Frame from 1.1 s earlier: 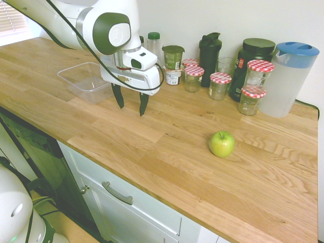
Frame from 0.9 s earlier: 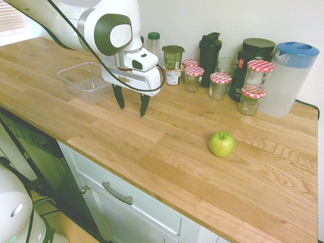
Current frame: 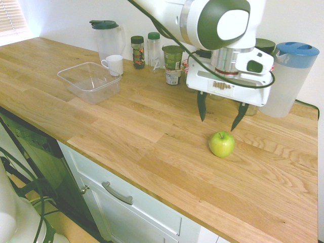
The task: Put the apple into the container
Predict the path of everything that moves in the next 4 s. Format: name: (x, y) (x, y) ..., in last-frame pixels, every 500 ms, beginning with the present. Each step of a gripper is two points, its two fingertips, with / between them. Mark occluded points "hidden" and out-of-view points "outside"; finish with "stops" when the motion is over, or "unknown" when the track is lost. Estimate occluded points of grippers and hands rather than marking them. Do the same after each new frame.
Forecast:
green apple: (222, 144) (222, 144) (221, 144) (217, 143) (207, 119) (152, 87) (94, 65) (80, 68) (87, 77)
gripper: (233, 129)/(206, 119) (237, 141)/(208, 134) (235, 149)/(208, 141) (230, 148)/(206, 142) (222, 124)/(201, 119) (155, 74)/(136, 73) (104, 64)/(86, 65) (91, 69)/(75, 68) (101, 82)/(86, 82)

